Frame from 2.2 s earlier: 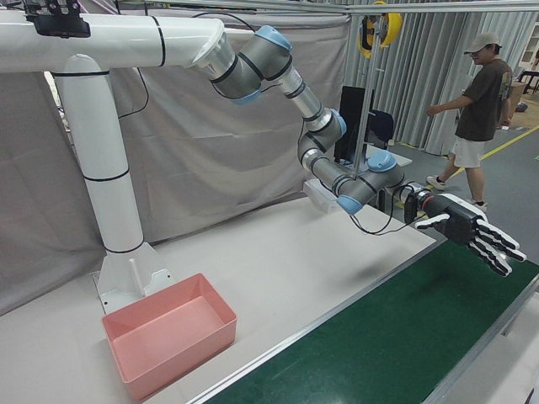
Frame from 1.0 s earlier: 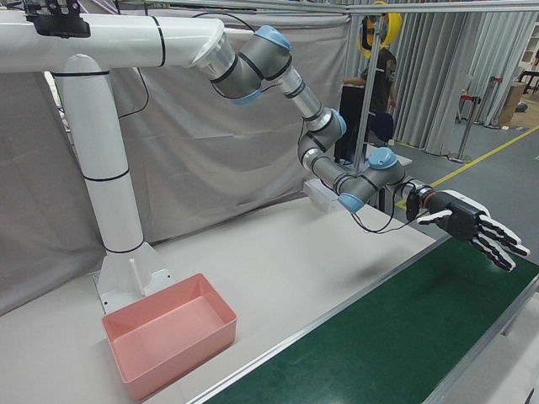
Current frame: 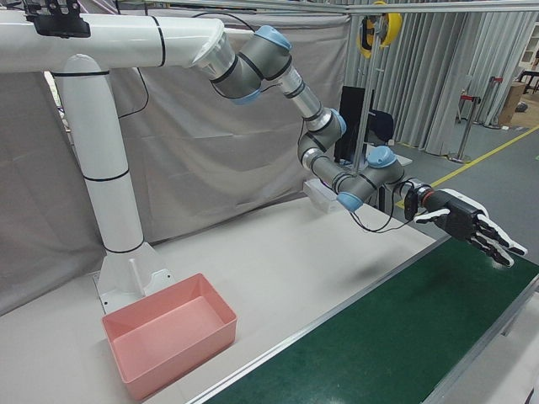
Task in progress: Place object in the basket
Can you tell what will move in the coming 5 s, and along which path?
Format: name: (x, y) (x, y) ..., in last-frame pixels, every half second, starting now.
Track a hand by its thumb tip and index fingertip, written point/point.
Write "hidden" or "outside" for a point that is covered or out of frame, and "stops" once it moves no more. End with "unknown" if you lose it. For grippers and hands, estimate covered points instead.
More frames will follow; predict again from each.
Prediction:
bunch of yellow bananas: hidden hidden hidden hidden hidden hidden hidden hidden hidden (217, 402) (229, 402)
five-fingered robot hand: (415, 221)/(513, 246) (416, 221)/(512, 245) (417, 221)/(512, 244) (415, 219)/(511, 243) (413, 217)/(510, 241) (413, 217)/(508, 242) (413, 219)/(507, 244) (413, 220)/(505, 246) (406, 230)/(494, 262) (395, 245)/(481, 283) (394, 251)/(482, 285)

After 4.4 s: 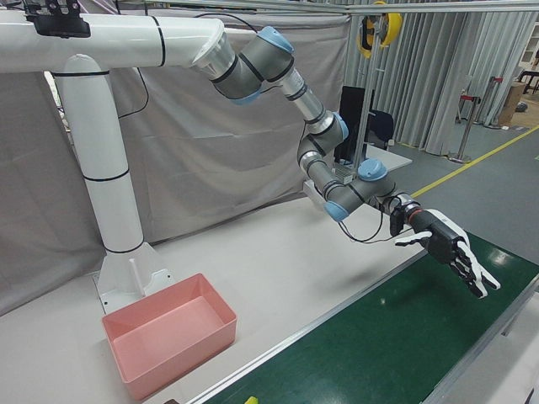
bunch of yellow bananas: (214, 402) (226, 402) (238, 402) (250, 402) (261, 402) (270, 397) (279, 391) (288, 384) (297, 378) (304, 373) (311, 369)
five-fingered robot hand: (396, 243)/(480, 282) (394, 249)/(482, 285) (390, 253)/(479, 285) (373, 248)/(460, 277) (357, 248)/(442, 277) (344, 255)/(427, 288) (332, 269)/(412, 307) (322, 295)/(395, 343) (310, 309)/(376, 359) (304, 319)/(366, 373) (305, 326)/(365, 383)

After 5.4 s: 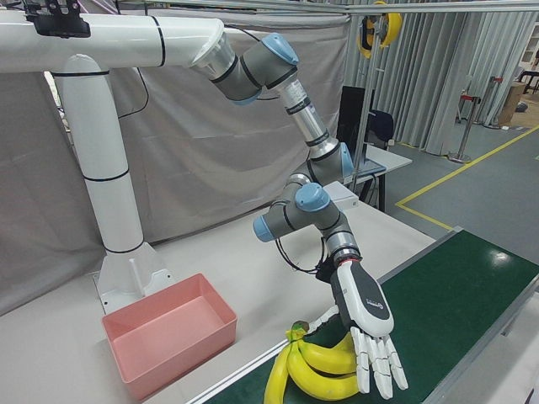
bunch of yellow bananas: (317, 365) (318, 359) (319, 352) (315, 332) (304, 294) (291, 260) (255, 261) (219, 262) (199, 262) (178, 262) (163, 267)
five-fingered robot hand: (305, 331)/(364, 392) (308, 328)/(348, 386) (311, 326)/(333, 380) (309, 312)/(321, 361) (301, 283)/(312, 323) (290, 257)/(299, 289) (256, 256)/(257, 288) (223, 255)/(215, 288) (200, 255)/(188, 292) (177, 255)/(161, 296) (159, 254)/(141, 301)

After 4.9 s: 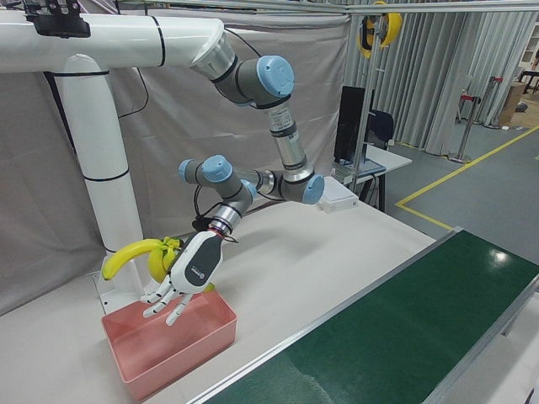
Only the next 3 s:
bunch of yellow bananas: (162, 262) (167, 285) (172, 308) (174, 314) stops
five-fingered robot hand: (160, 255)/(141, 300) (155, 249)/(141, 305) (149, 243)/(141, 311) (152, 235)/(141, 302) (166, 225)/(156, 285) (192, 212)/(195, 268) (218, 199)/(234, 250)

